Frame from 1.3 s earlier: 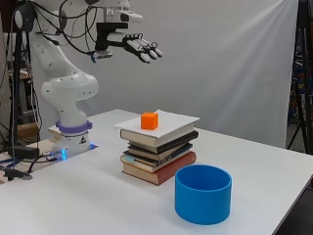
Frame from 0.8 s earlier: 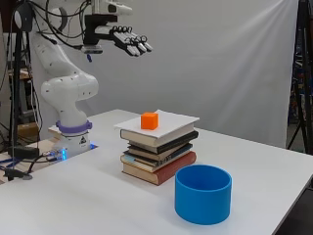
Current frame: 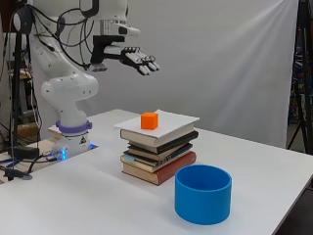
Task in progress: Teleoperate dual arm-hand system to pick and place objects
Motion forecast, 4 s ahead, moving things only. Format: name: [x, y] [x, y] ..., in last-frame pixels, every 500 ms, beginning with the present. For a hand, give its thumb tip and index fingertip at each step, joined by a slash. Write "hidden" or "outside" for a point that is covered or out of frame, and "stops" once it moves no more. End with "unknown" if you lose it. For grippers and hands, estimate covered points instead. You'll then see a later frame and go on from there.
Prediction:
orange cube: [149, 121] [149, 121] [149, 121] [149, 121] [173, 94] [192, 87] [195, 156] [197, 191] [198, 197]
five-fingered robot hand: [145, 66]/[159, 69] [146, 83]/[160, 85] [148, 100]/[161, 102] [148, 118]/[159, 120] [171, 89]/[183, 91] [190, 81]/[202, 84] [195, 150]/[206, 159] [209, 167]/[225, 177] [198, 105]/[214, 110]

